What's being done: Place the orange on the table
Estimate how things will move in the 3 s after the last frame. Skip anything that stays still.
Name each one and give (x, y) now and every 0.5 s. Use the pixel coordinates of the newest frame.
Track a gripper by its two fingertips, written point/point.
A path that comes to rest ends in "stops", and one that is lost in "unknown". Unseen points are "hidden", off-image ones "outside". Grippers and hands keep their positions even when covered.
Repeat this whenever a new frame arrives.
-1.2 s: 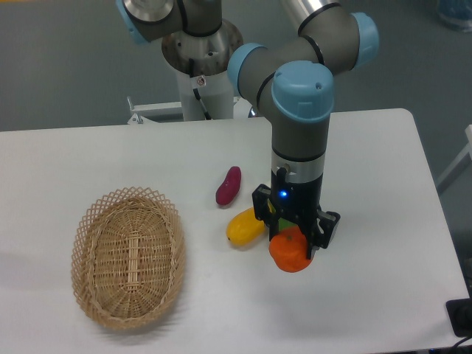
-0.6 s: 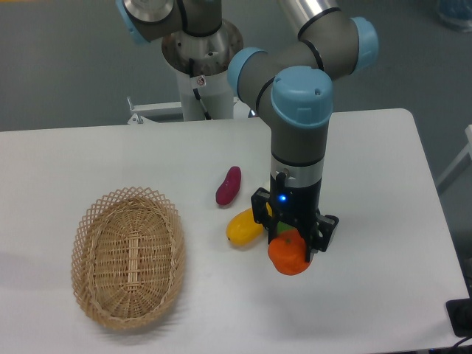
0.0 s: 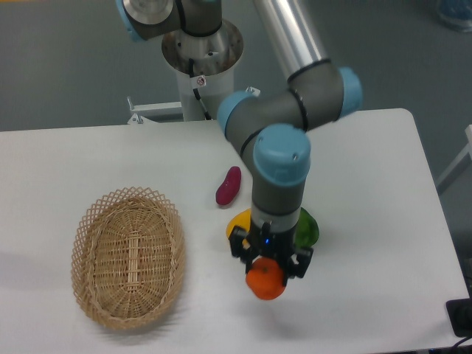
orange: (266, 280) (242, 289) (233, 286) (230, 284) stops
gripper: (282, 279)/(249, 268) (257, 290)/(227, 281) (248, 286)/(218, 277) (245, 284)/(216, 274) (252, 286)/(213, 274) (260, 288)/(218, 276) (299, 269)/(253, 254)

